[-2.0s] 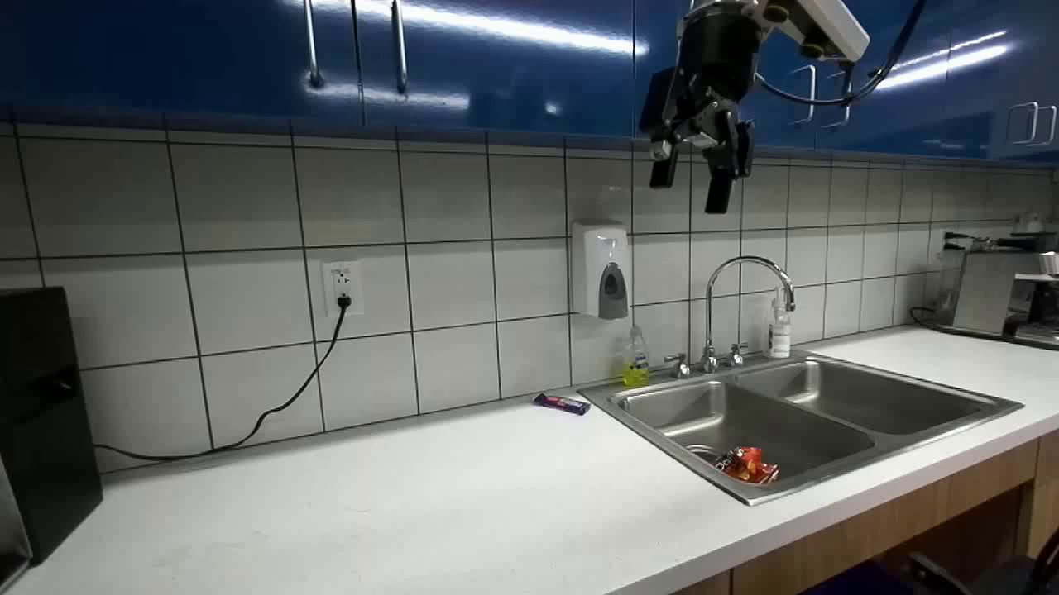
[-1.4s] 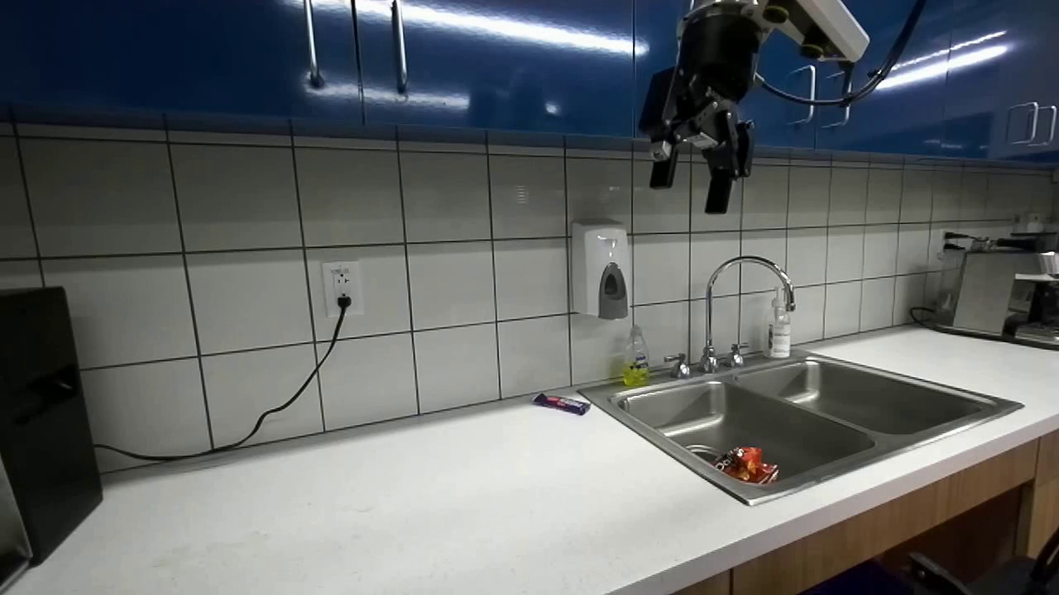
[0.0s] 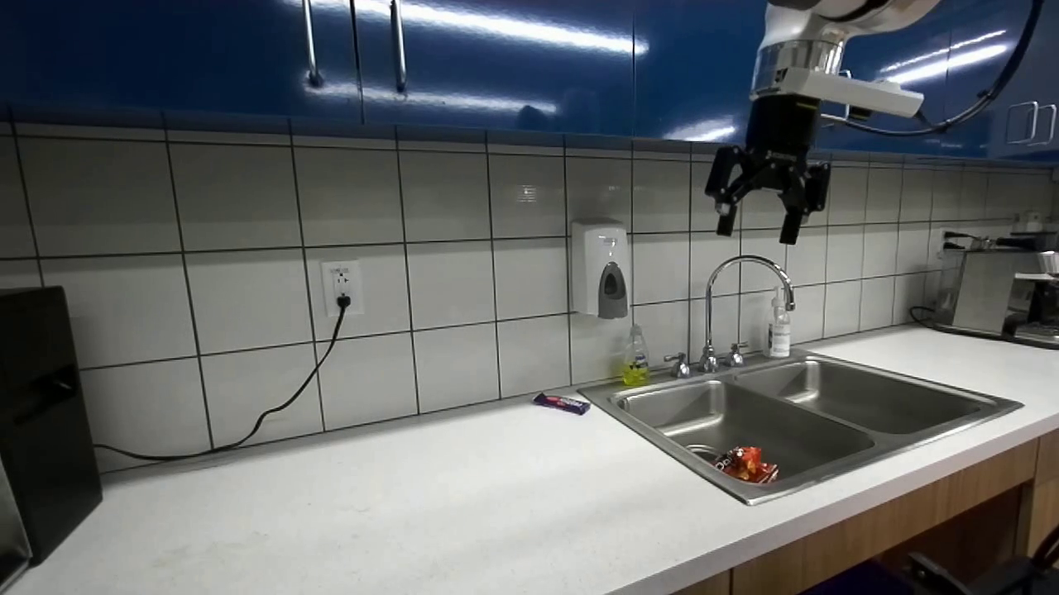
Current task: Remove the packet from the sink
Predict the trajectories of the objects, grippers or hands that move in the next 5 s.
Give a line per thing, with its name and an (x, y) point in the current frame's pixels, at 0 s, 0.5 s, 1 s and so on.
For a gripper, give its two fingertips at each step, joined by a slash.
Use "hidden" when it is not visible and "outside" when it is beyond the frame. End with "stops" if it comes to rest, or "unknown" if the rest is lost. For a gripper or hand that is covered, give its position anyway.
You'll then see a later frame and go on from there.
gripper: (783, 243)/(727, 236) (817, 279)/(759, 272) (826, 317)/(768, 312) (812, 353)/(758, 350) (798, 375)/(747, 374) (786, 395)/(739, 395) (786, 418)/(739, 419) (789, 433)/(743, 435) (787, 437)/(742, 439) (785, 439)/(740, 442) (786, 446)/(741, 449)

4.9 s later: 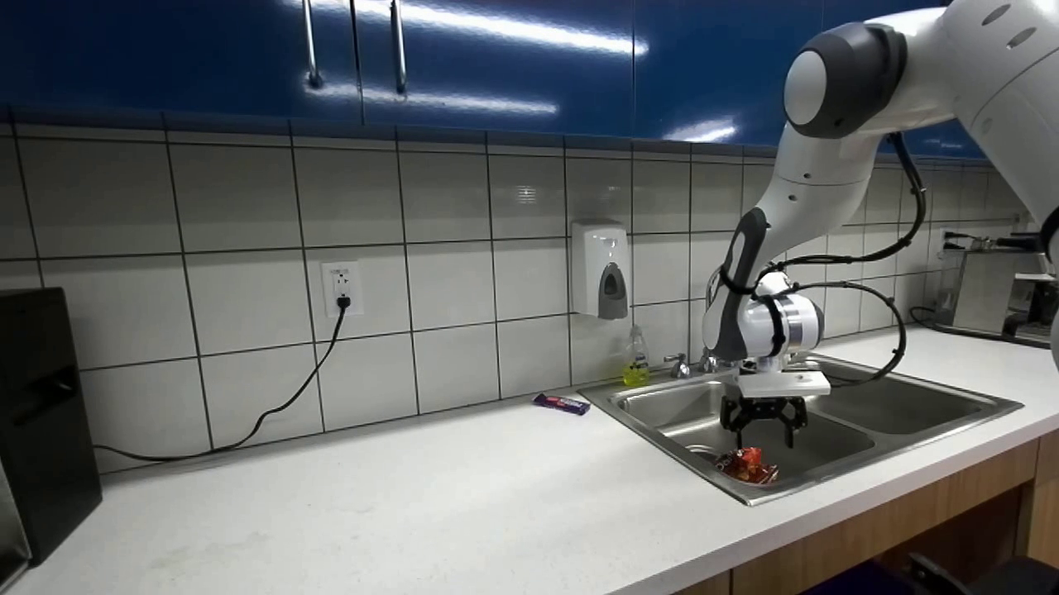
red Doritos chip packet: (746, 468) (746, 468) (746, 468) (747, 468) (748, 468) (748, 468) (744, 463) (730, 438) (717, 415) (686, 432) (655, 450)
gripper: (787, 444)/(741, 448) (775, 453)/(730, 457) (763, 453)/(721, 458) (762, 459)/(720, 464) (752, 466)/(729, 469) (740, 466)/(739, 466) (740, 462)/(740, 463) (727, 429)/(726, 429) (719, 394)/(719, 394) (703, 389)/(702, 389) (656, 422)/(656, 422)

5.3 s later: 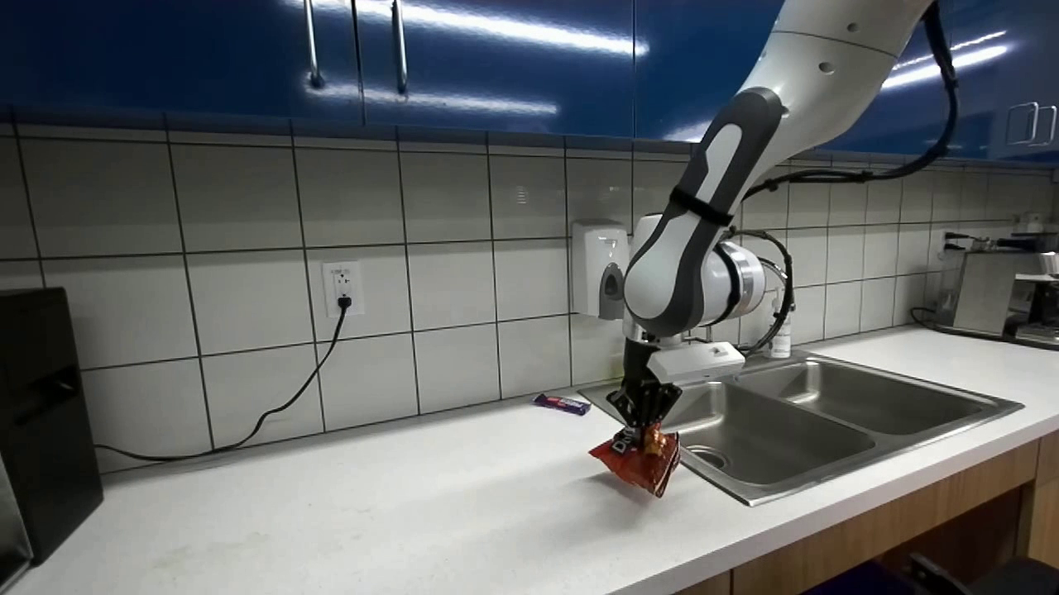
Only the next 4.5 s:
red Doritos chip packet: (639, 459) (632, 472) (626, 484) stops
gripper: (638, 442)/(638, 443) (628, 467)/(627, 467) (624, 472)/(623, 472) (634, 465)/(610, 475) (638, 447)/(598, 462) (637, 424)/(596, 437) (656, 412)/(612, 423) (680, 408)/(633, 418) (699, 412)/(651, 422) (702, 412)/(653, 423)

